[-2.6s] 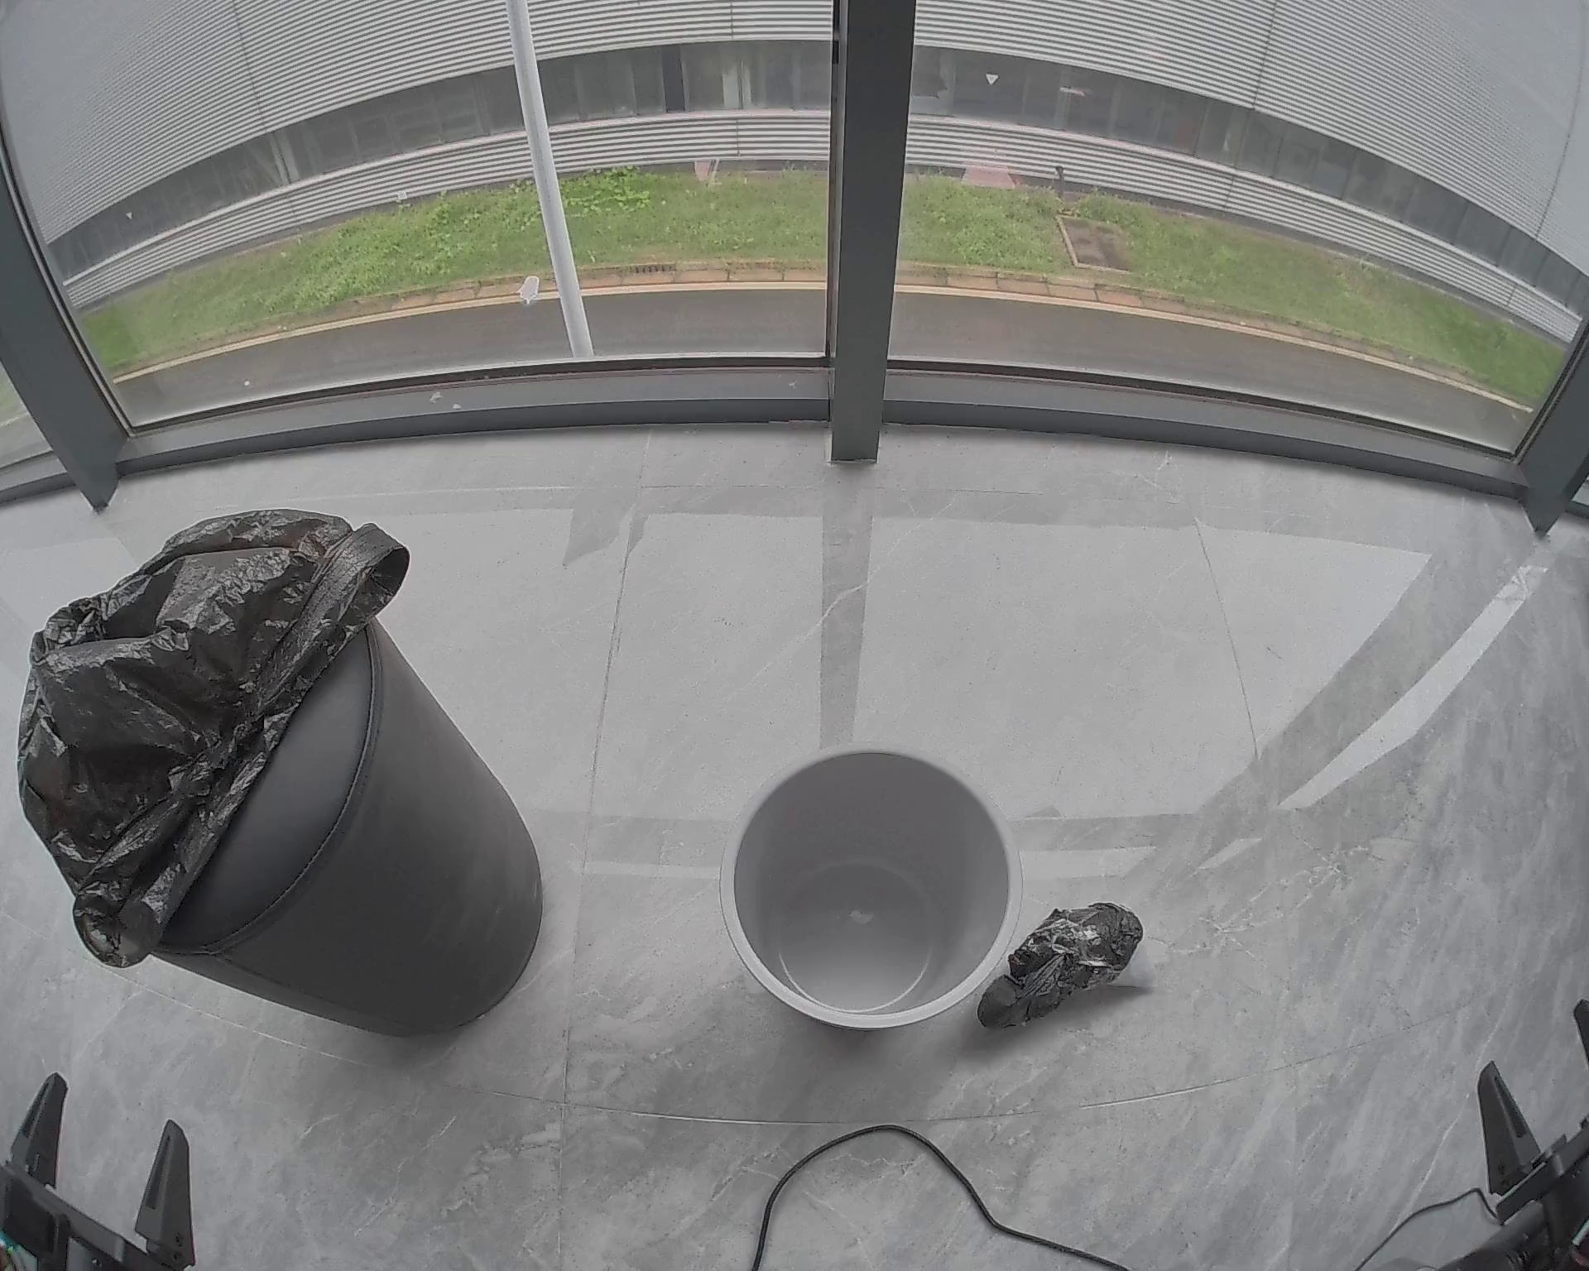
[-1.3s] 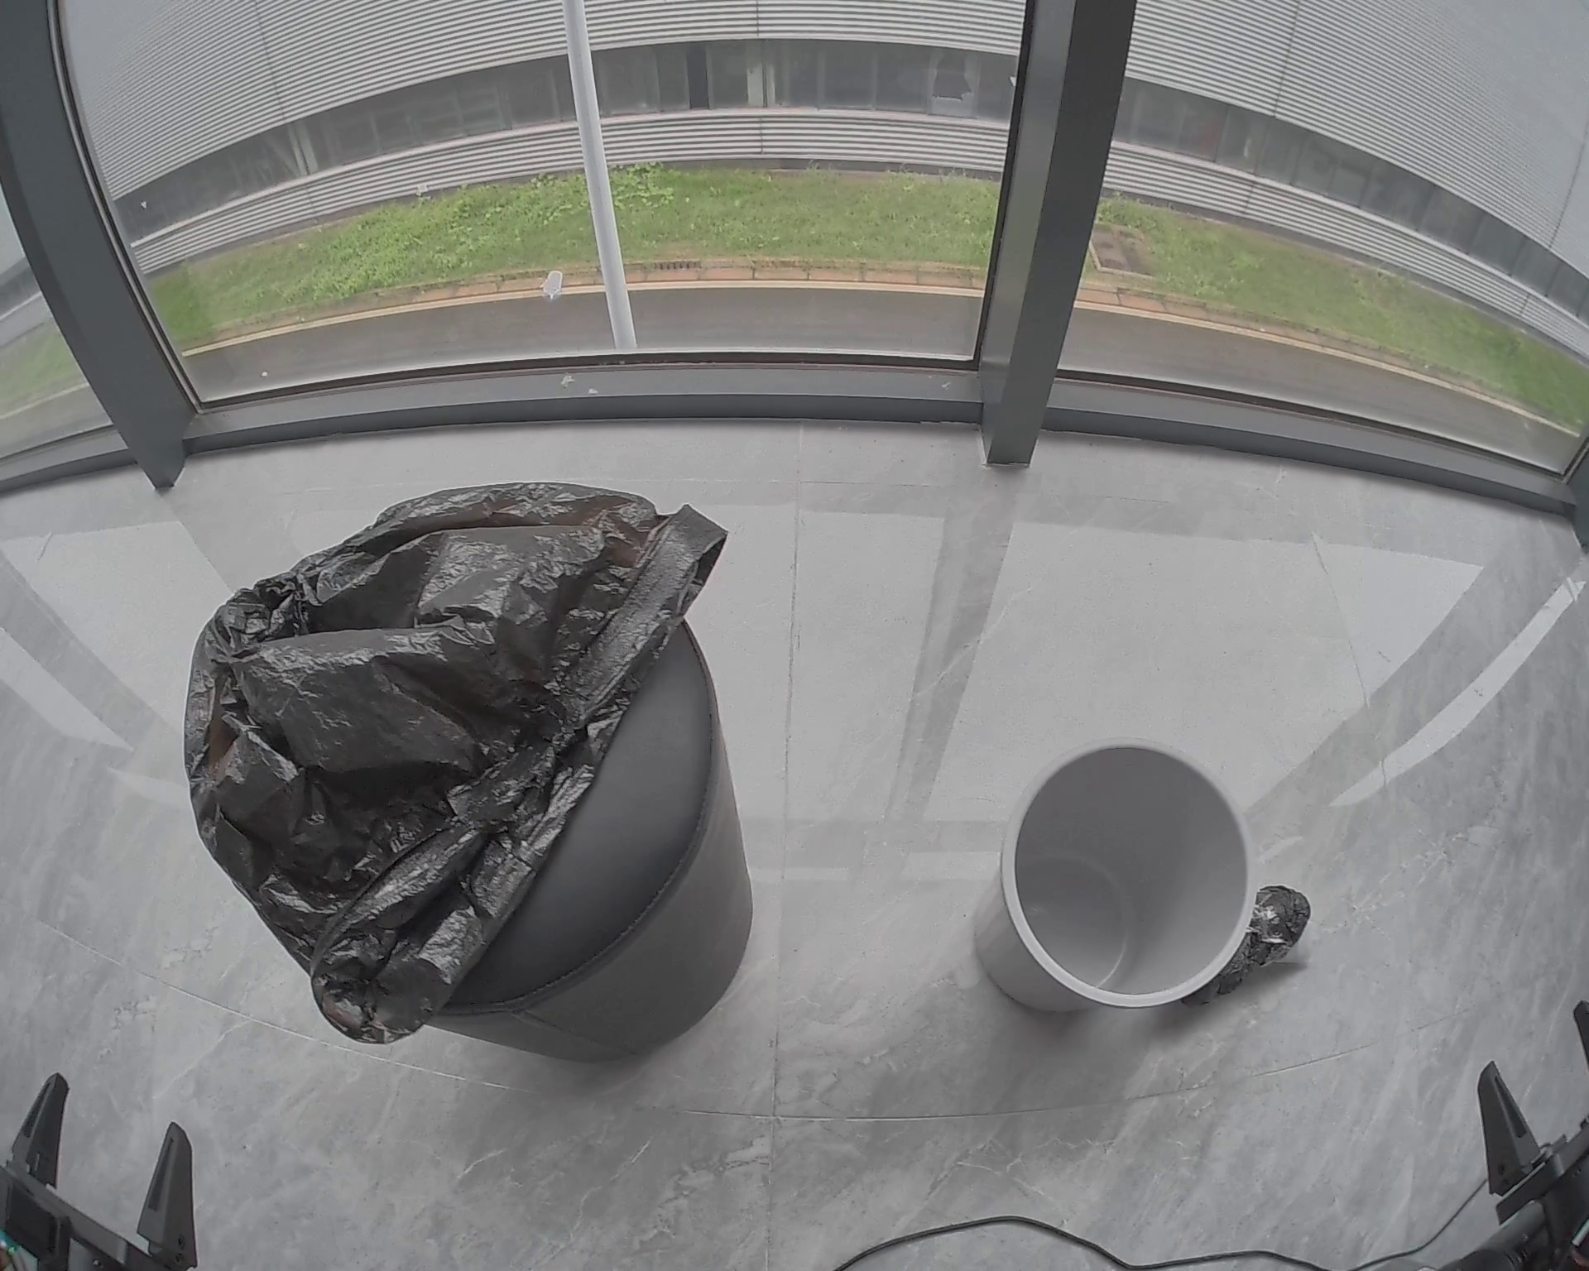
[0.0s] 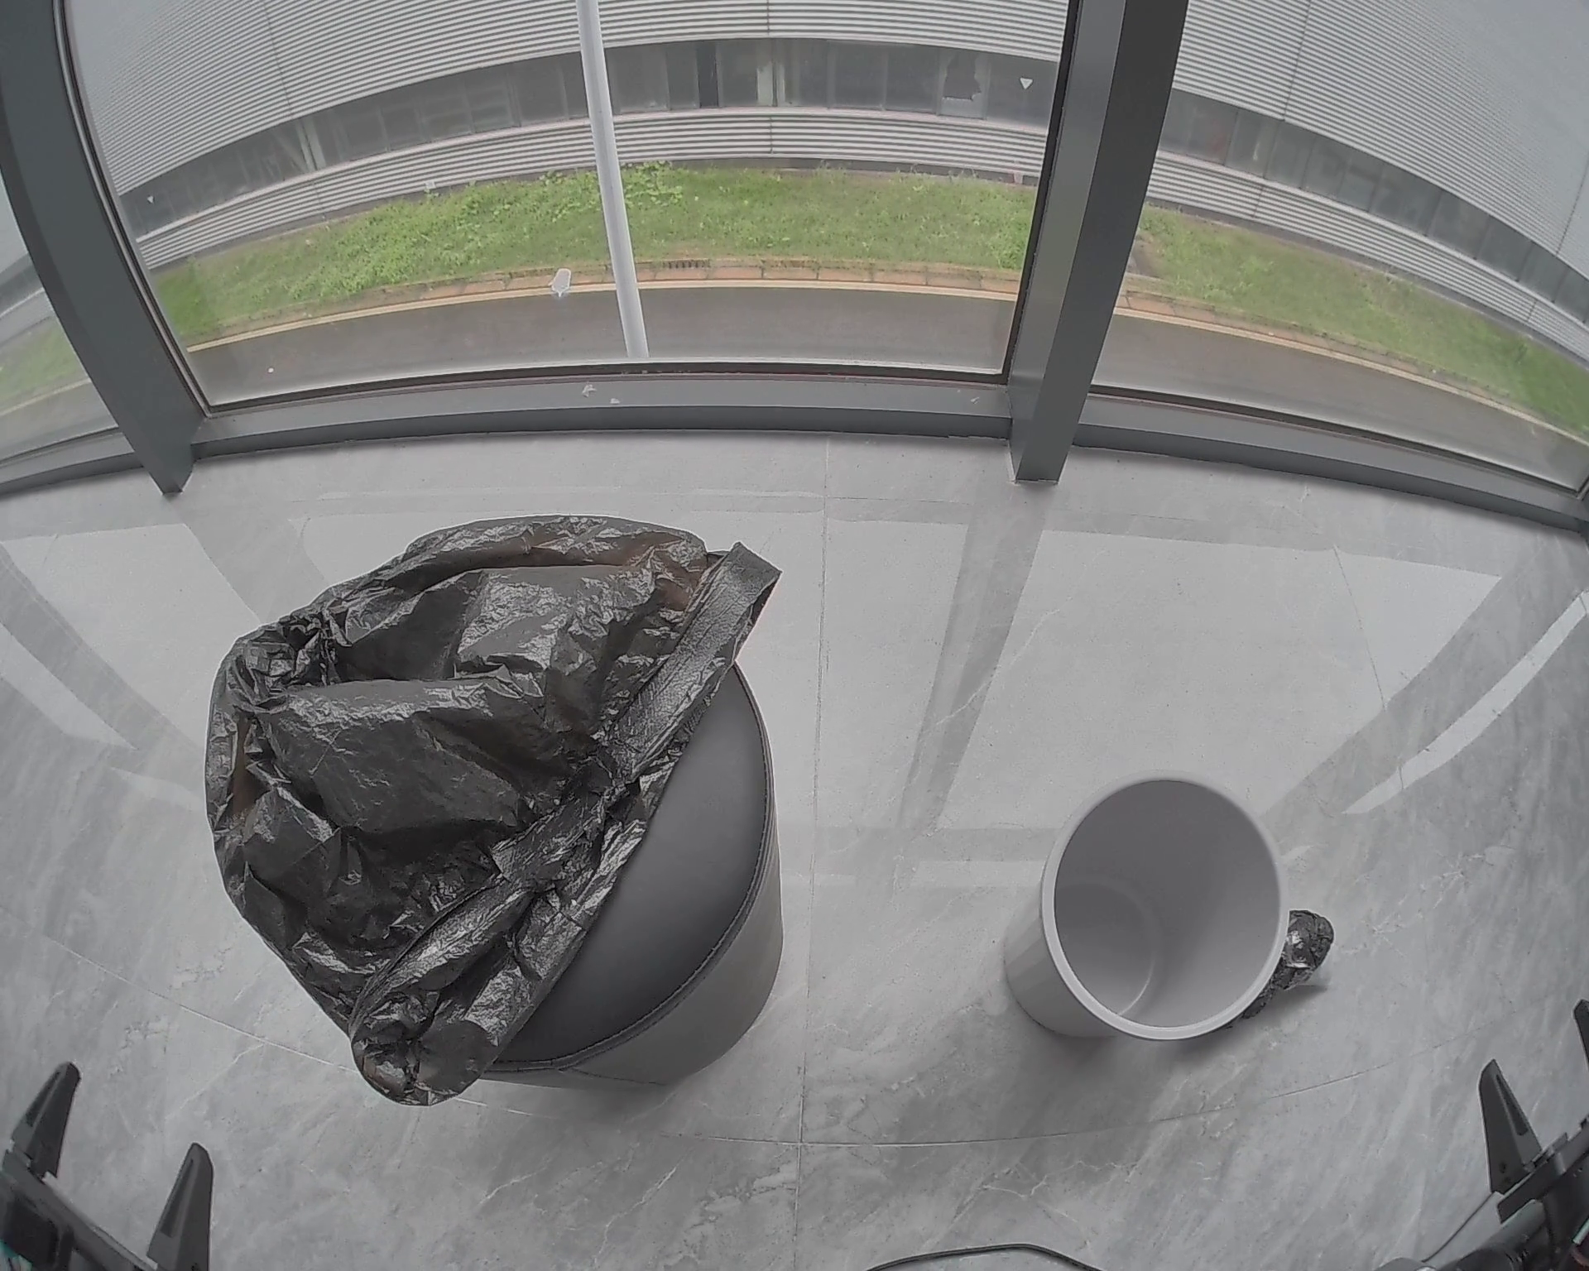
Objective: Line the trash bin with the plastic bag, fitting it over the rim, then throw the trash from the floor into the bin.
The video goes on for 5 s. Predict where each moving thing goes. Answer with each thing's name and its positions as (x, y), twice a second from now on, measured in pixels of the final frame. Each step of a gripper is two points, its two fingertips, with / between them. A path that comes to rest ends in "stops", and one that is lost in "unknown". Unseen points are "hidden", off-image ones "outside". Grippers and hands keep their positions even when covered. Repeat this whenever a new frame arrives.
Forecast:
black plastic bag: (457, 770) (457, 770) (457, 770) (457, 770) (457, 770) (461, 768) (471, 732) (476, 614) (462, 581) (445, 570) (425, 576)
robot's left gripper: (75, 1067)/(197, 1149) (217, 1059)/(270, 1118) (332, 1113)/(391, 1121) (342, 1094)/(438, 1128) (352, 1025)/(454, 1055) (426, 1018)/(434, 1020) (413, 901)/(419, 902) (349, 642)/(355, 645) (318, 592)/(323, 595) (275, 521)/(280, 524) (257, 528)/(261, 531)
robot's right gripper: (1504, 1060)/(1587, 1005) (1504, 1060)/(1587, 1005) (1504, 1060)/(1587, 1005) (1504, 1060)/(1587, 1005) (1504, 1060)/(1587, 1005) (1504, 1060)/(1587, 1004) (1501, 1062)/(1586, 1005) (1544, 939)/outside (1376, 565)/(1458, 502) (832, 618)/(961, 529) (698, 698)/(822, 606)

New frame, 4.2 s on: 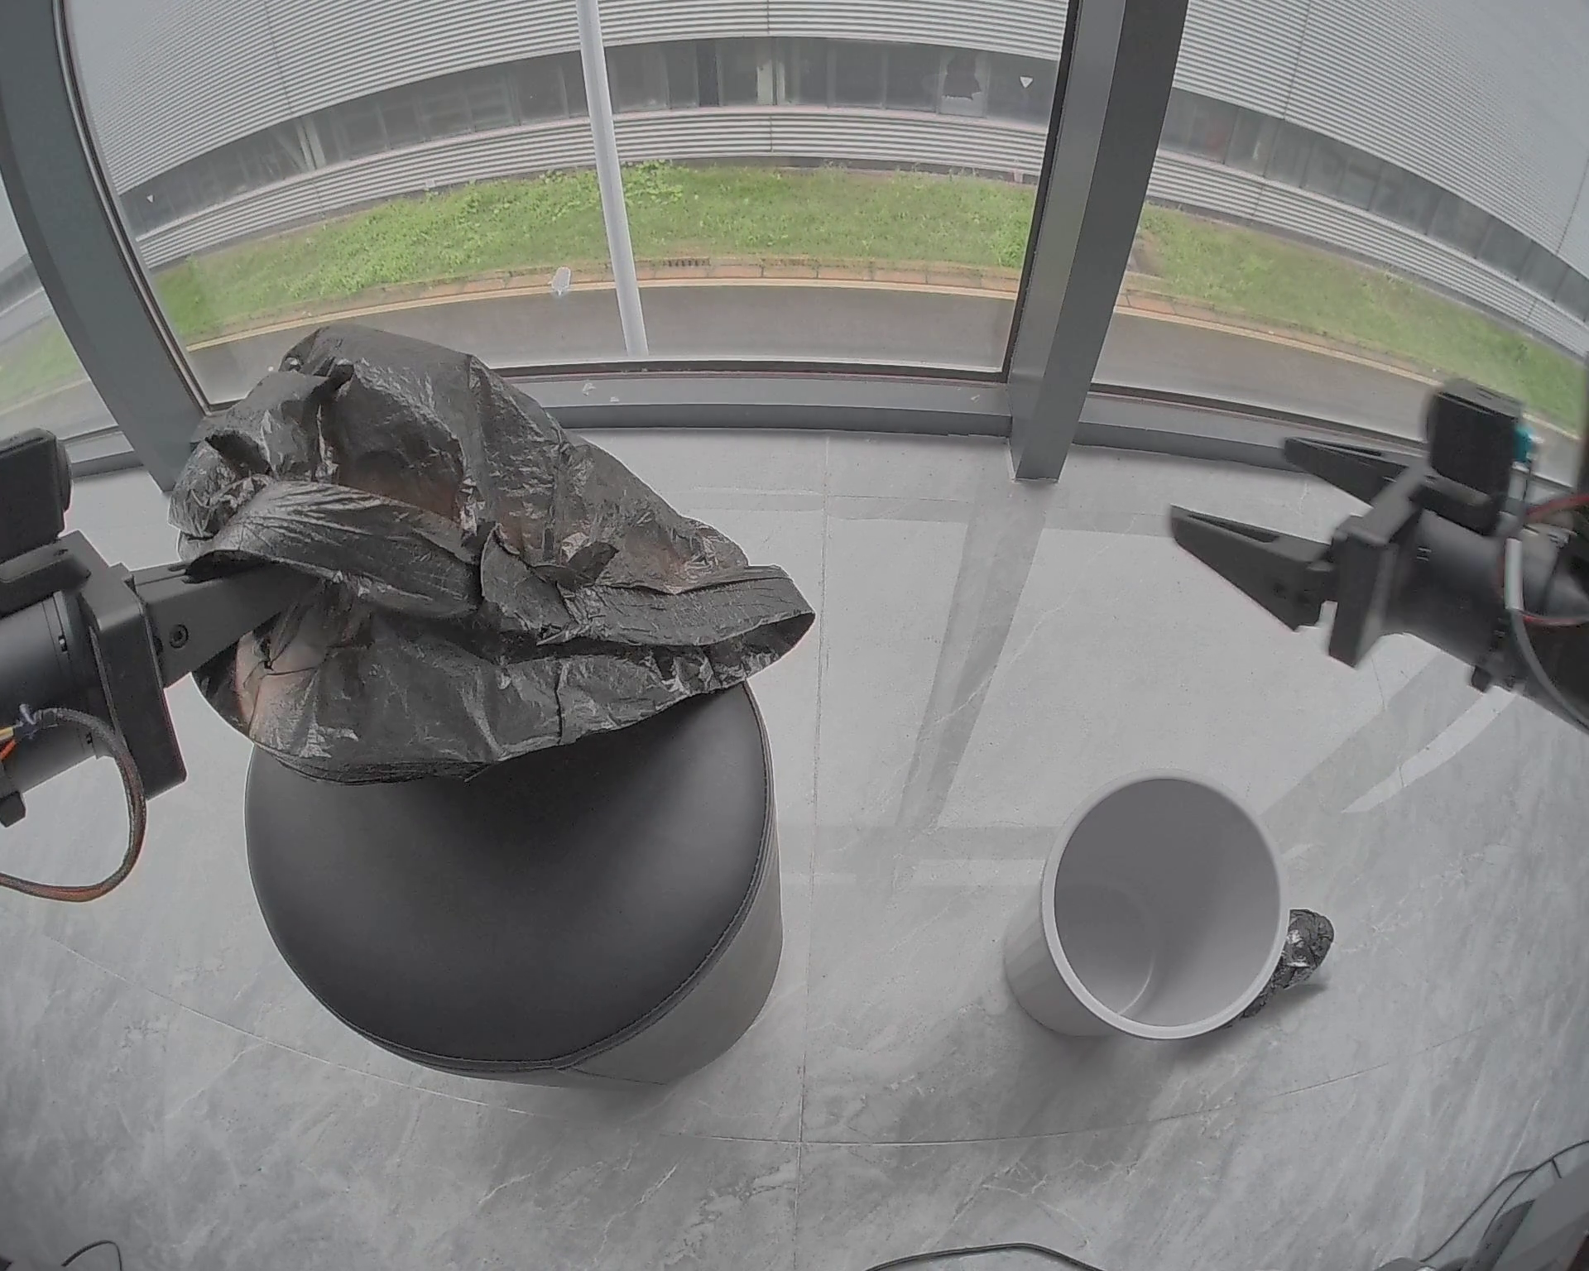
black plastic bag: (457, 566) (437, 572) (424, 582) (426, 597) (525, 599) (772, 612) (910, 666) (938, 738) (953, 818) (938, 983) (938, 871)
robot's left gripper: (302, 552)/(307, 555) (258, 507)/(262, 510) (257, 534)/(261, 538) (264, 554)/(268, 558) (286, 625)/(291, 630) (564, 472)/(570, 473) (758, 596)/(765, 599) (741, 660)/(747, 661) (751, 771)/(756, 770) (756, 958)/(761, 957) (780, 822)/(783, 822)
robot's right gripper: (1161, 501)/(1270, 439) (719, 708)/(844, 609) (699, 655)/(827, 573) (709, 631)/(796, 575) (819, 551)/(825, 547) (1114, 638)/(1119, 633) (1179, 689)/(1183, 684) (1217, 779)/(1222, 773) (1216, 832)/(1220, 827) (1180, 974)/(1184, 969) (1145, 895)/(1150, 891)

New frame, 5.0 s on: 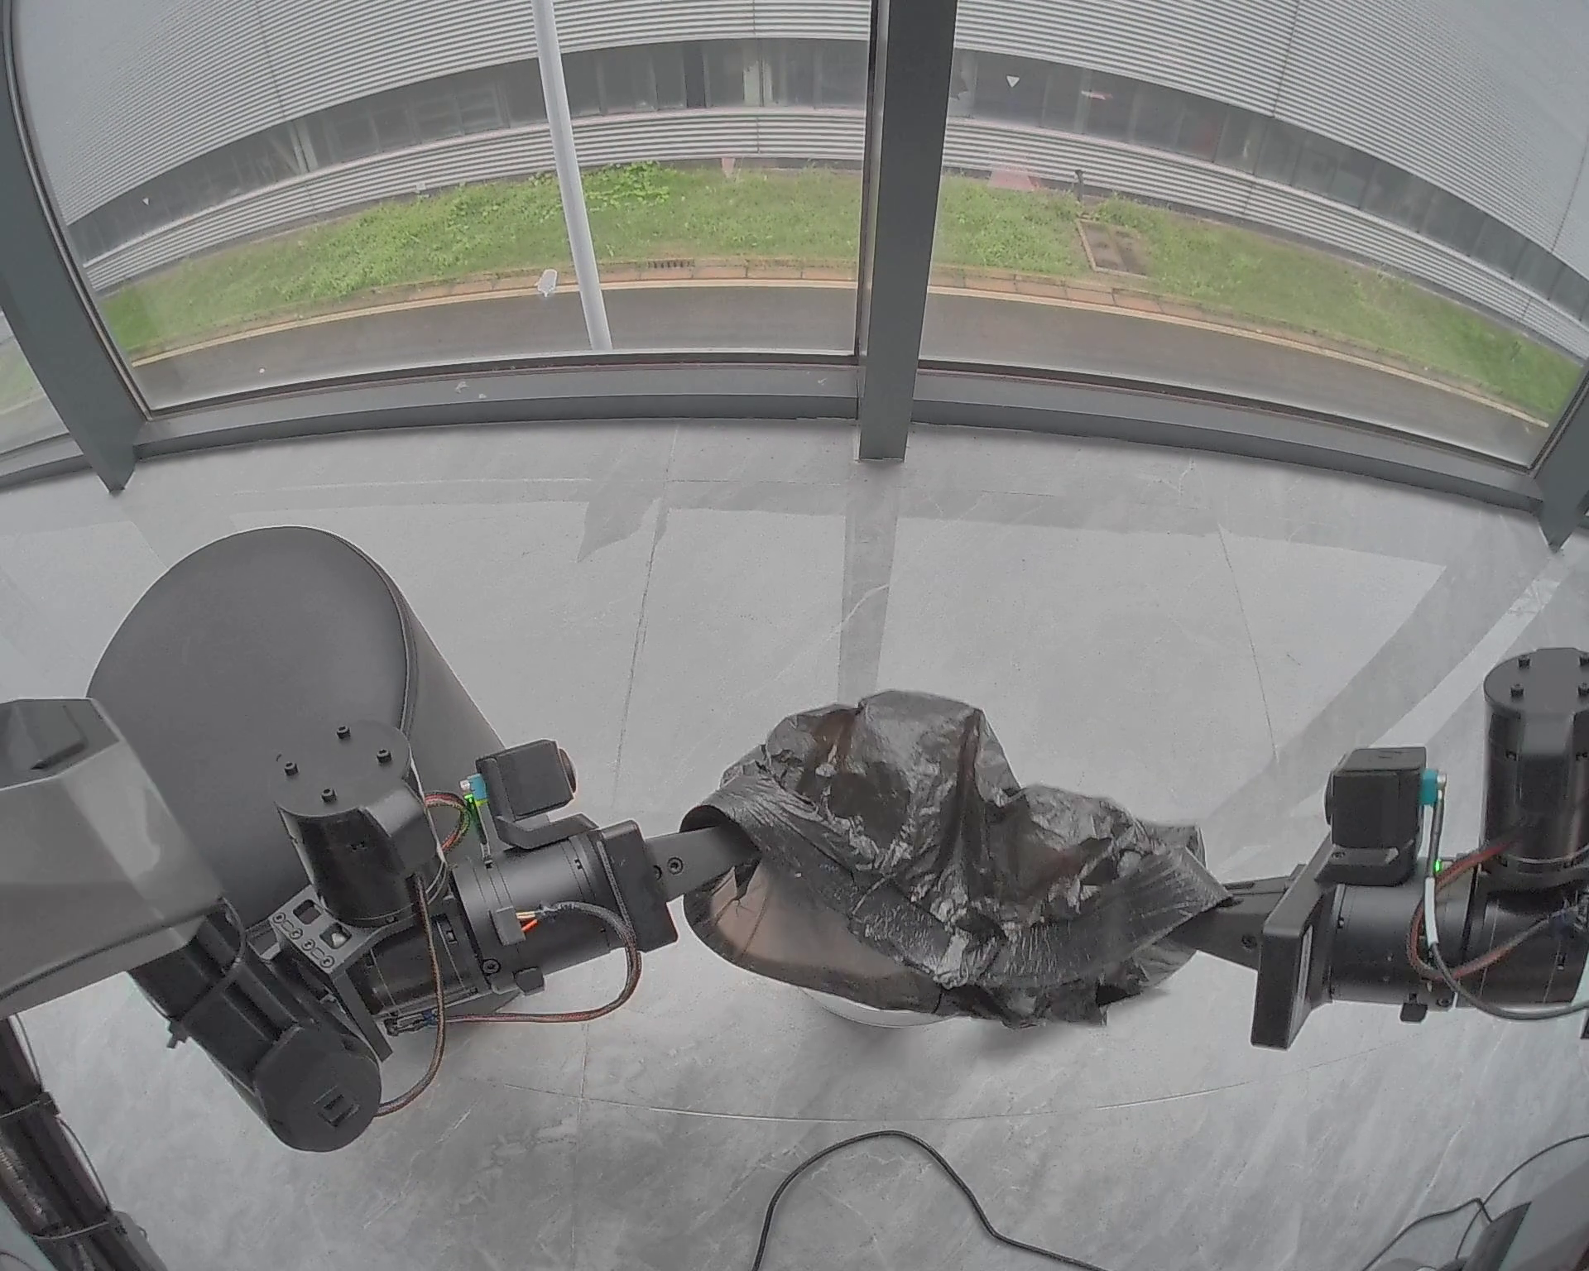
black plastic bag: (938, 871) (894, 931) (852, 926) (903, 903) (916, 901) (902, 913) (915, 929) (922, 920) (922, 899) stops
robot's left gripper: (780, 822)/(783, 822) (751, 939)/(754, 938) (745, 936)/(748, 934) (844, 892)/(846, 890) (840, 931)/(843, 929) (777, 920)/(780, 919) (839, 983)/(843, 982) (856, 947)/(859, 946) (871, 916)/(875, 914) (871, 902)/(875, 900) (874, 890)/(878, 889)
robot's right gripper: (1145, 895)/(1150, 891) (1061, 872)/(1065, 869) (986, 816)/(990, 814) (1072, 760)/(1076, 759) (1078, 790)/(1082, 789) (1063, 827)/(1067, 825) (1091, 869)/(1095, 868) (1058, 895)/(1138, 856) (1081, 893)/(1153, 812) (1021, 911)/(1084, 808) (1020, 880)/(1088, 779)

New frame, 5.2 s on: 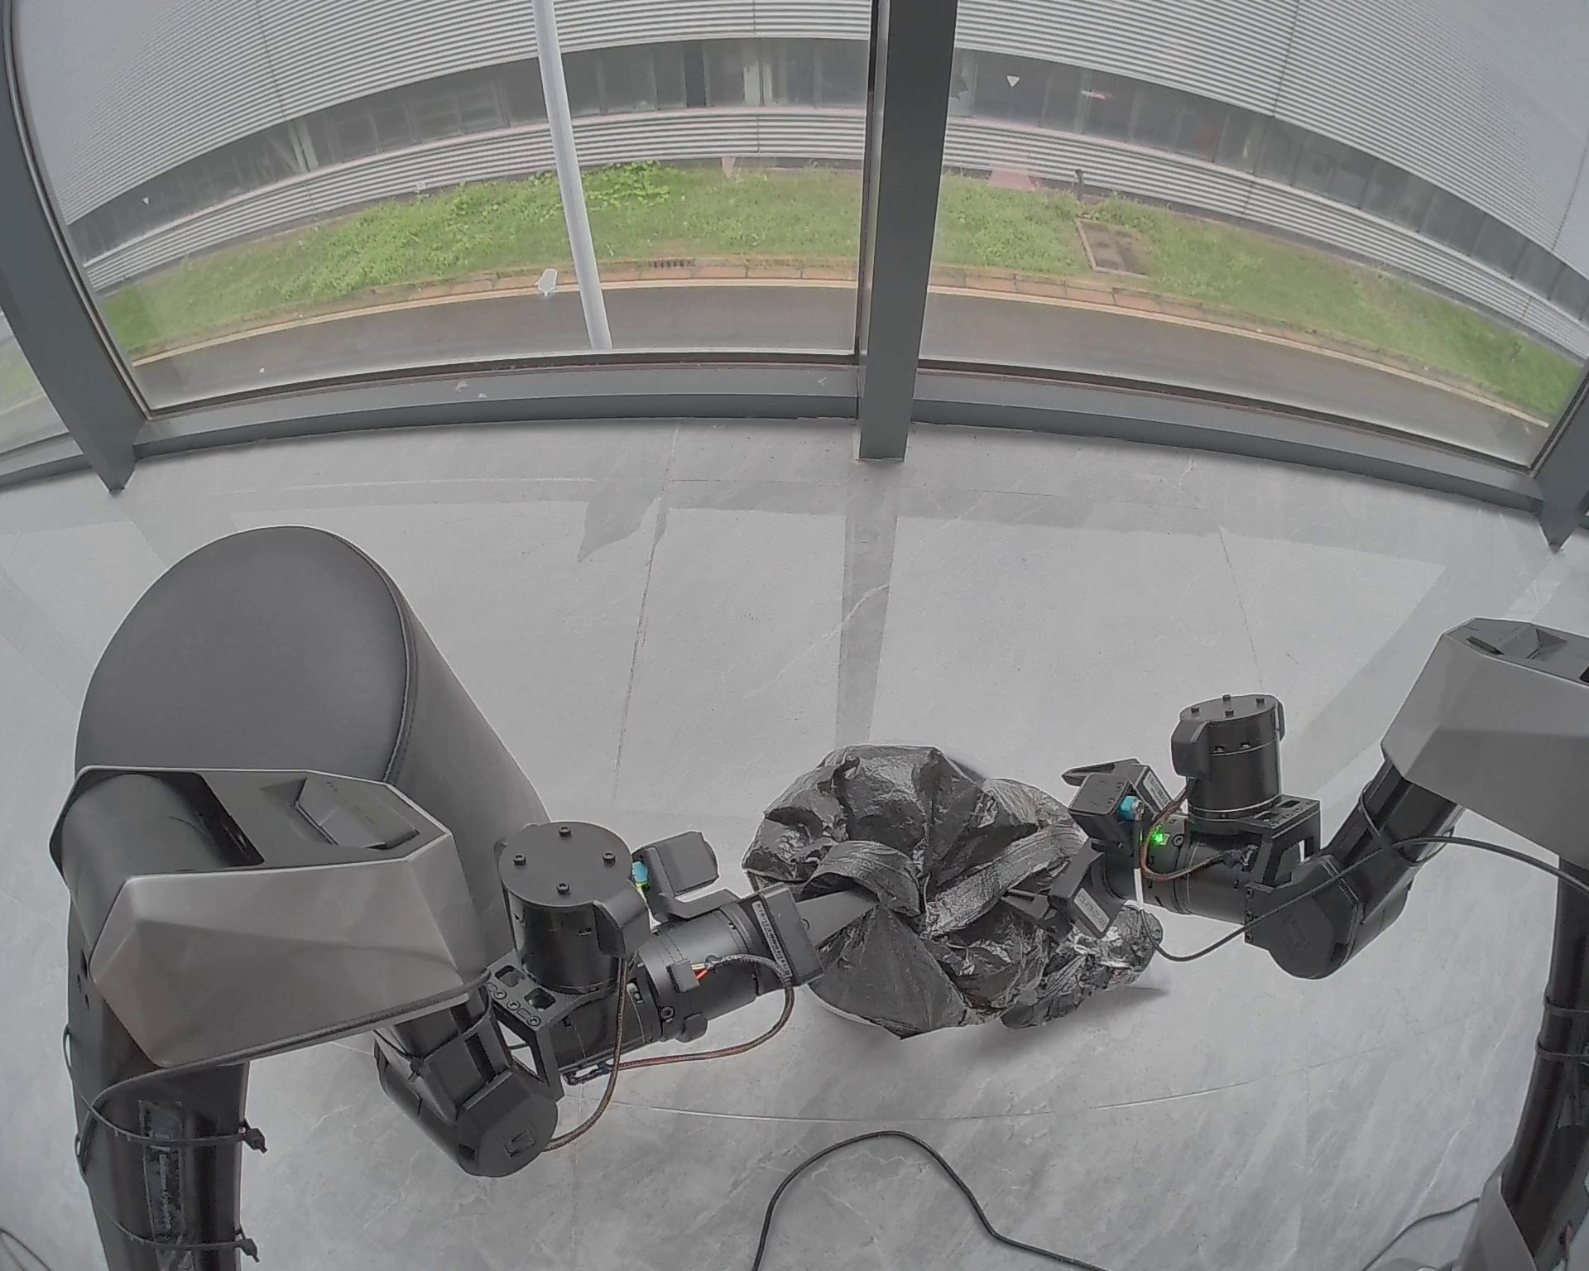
black plastic bag: (921, 889) (915, 891) (911, 895) (913, 880) (920, 880) (929, 884) (956, 876) (929, 889) (914, 892) (900, 895) (894, 894)
robot's left gripper: (873, 891)/(877, 890) (861, 891)/(865, 890) (823, 916)/(826, 914) (820, 882)/(823, 880) (816, 800)/(819, 797) (872, 882)/(875, 880) (954, 878)/(956, 875) (848, 871)/(851, 869) (830, 866)/(833, 864) (800, 905)/(803, 904) (764, 895)/(768, 894)
robot's right gripper: (1000, 877)/(1068, 773) (1035, 833)/(1038, 829) (1020, 854)/(1023, 849) (1002, 773)/(1005, 768) (1042, 715)/(1045, 711) (1028, 759)/(1032, 755) (1048, 761)/(1051, 757) (1034, 767)/(1037, 764) (1025, 759)/(1028, 755) (1028, 768)/(1032, 765) (1028, 777)/(1031, 774)

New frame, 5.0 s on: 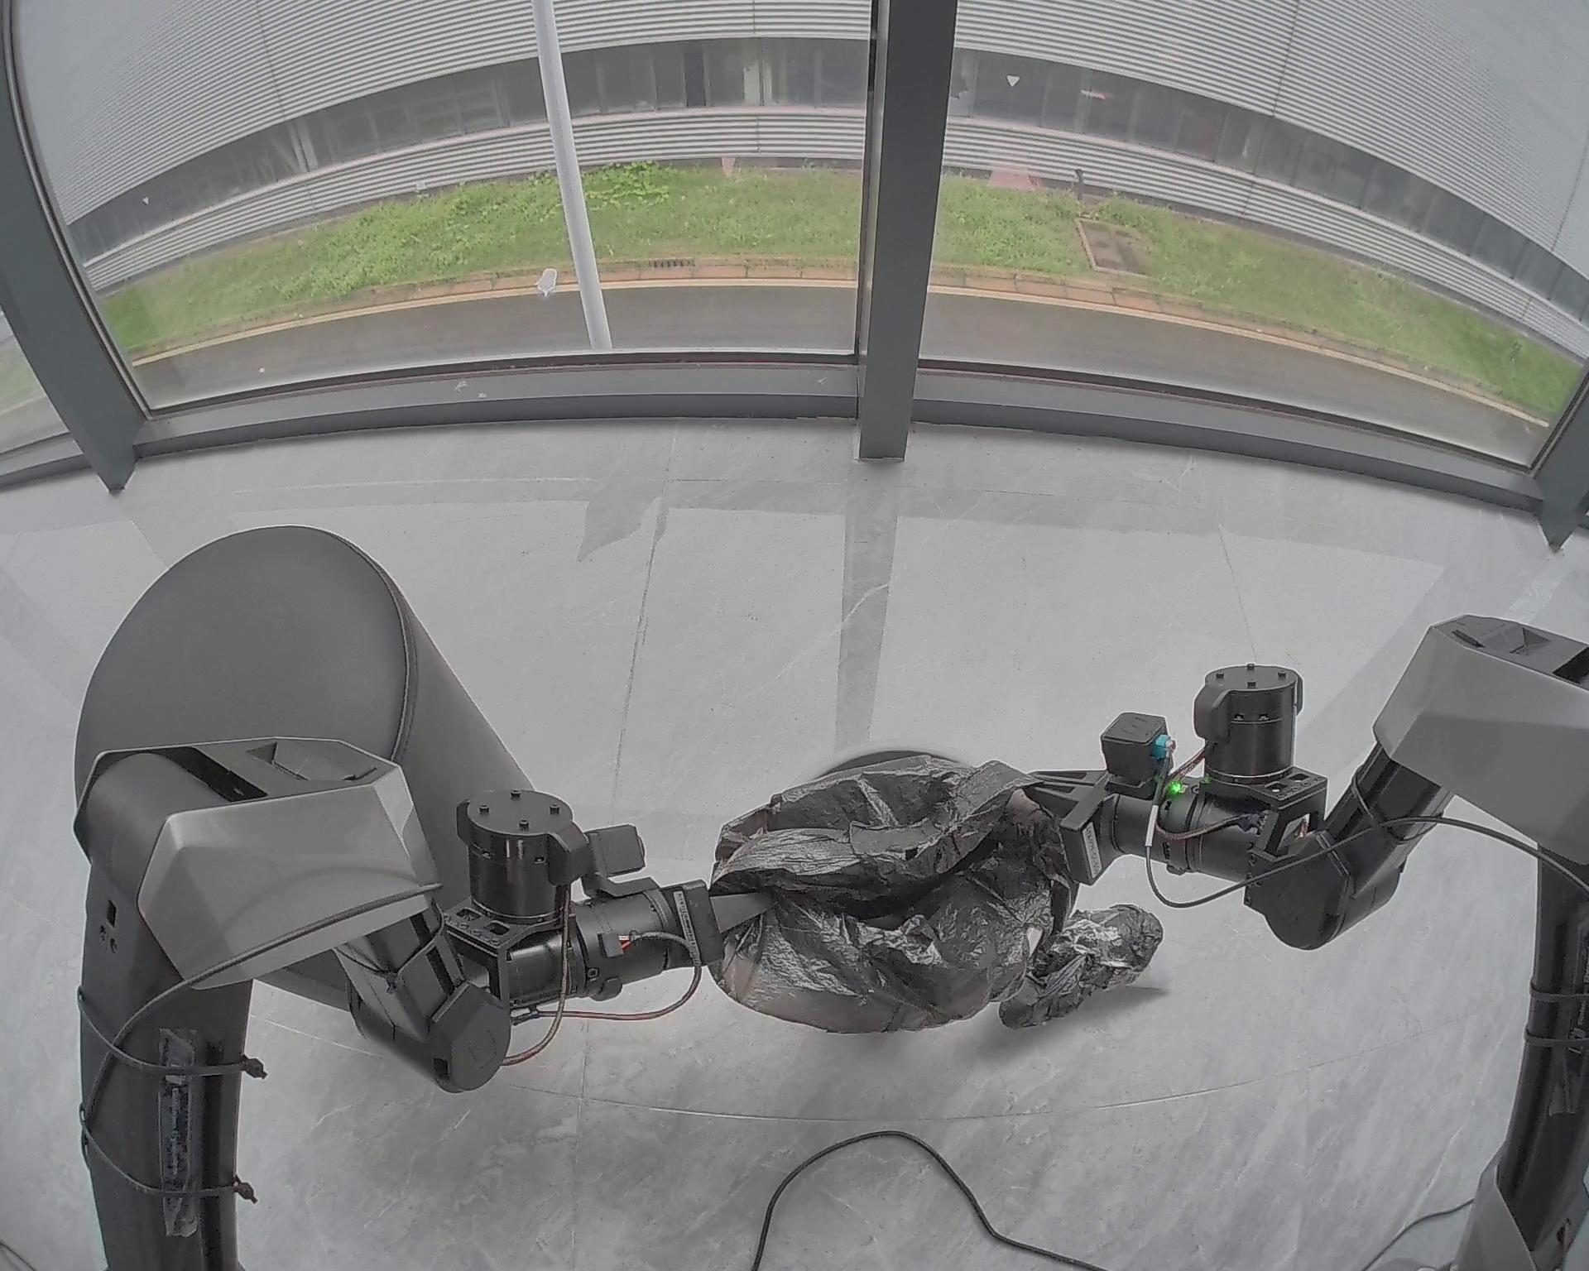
black plastic bag: (894, 894) (887, 885) (881, 881) (881, 879) (889, 873) (891, 866) stops
robot's left gripper: (764, 895)/(768, 894) (755, 851)/(760, 850) (740, 854)/(745, 853) (722, 855)/(749, 848) (690, 822)/(783, 798) (688, 801)/(779, 777) (694, 781)/(783, 757) (678, 761)/(764, 735) (674, 759)/(759, 733) (665, 768)/(749, 742) (647, 797)/(733, 772)
robot's right gripper: (1028, 777)/(1031, 774) (1026, 783)/(1030, 780) (1022, 787)/(1025, 784) (1026, 788)/(1029, 785) (1023, 750)/(1026, 747) (1022, 724)/(1026, 721) (1010, 729)/(1014, 727) (973, 742)/(1053, 693) (995, 693)/(1081, 659) (995, 704)/(1080, 669) (1003, 722)/(1089, 686)

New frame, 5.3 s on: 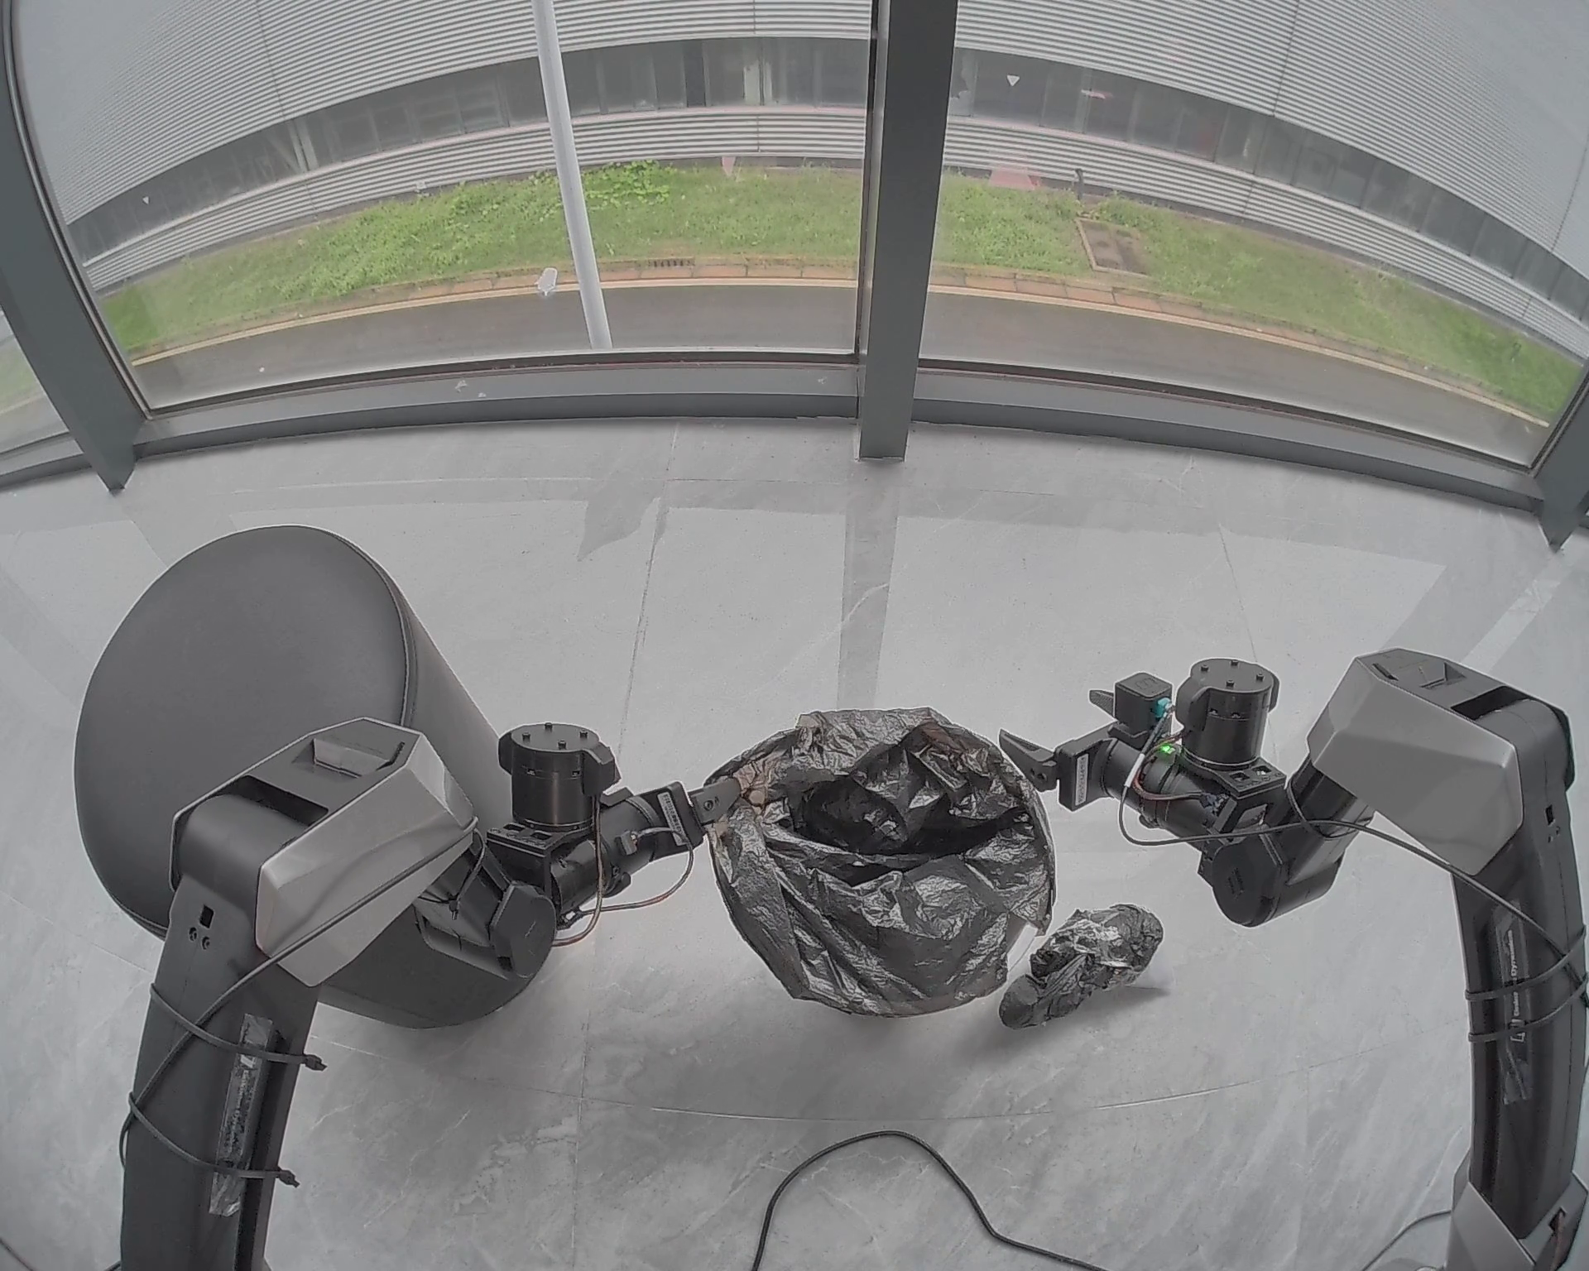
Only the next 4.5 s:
robot's left gripper: (652, 807)/(737, 782) (653, 824)/(737, 800) (678, 813)/(755, 789) (628, 802)/(705, 774) (649, 823)/(727, 797) (650, 819)/(727, 794) (651, 819)/(727, 794) (656, 816)/(731, 792) (662, 799)/(736, 774) (665, 806)/(739, 781)
robot's right gripper: (1006, 729)/(1092, 692) (999, 745)/(1085, 706) (1003, 746)/(1090, 706) (1015, 745)/(1104, 704) (933, 774)/(1023, 715) (927, 702)/(1010, 637) (921, 668)/(1005, 602) (884, 743)/(969, 666) (889, 748)/(972, 675) (885, 725)/(971, 658)

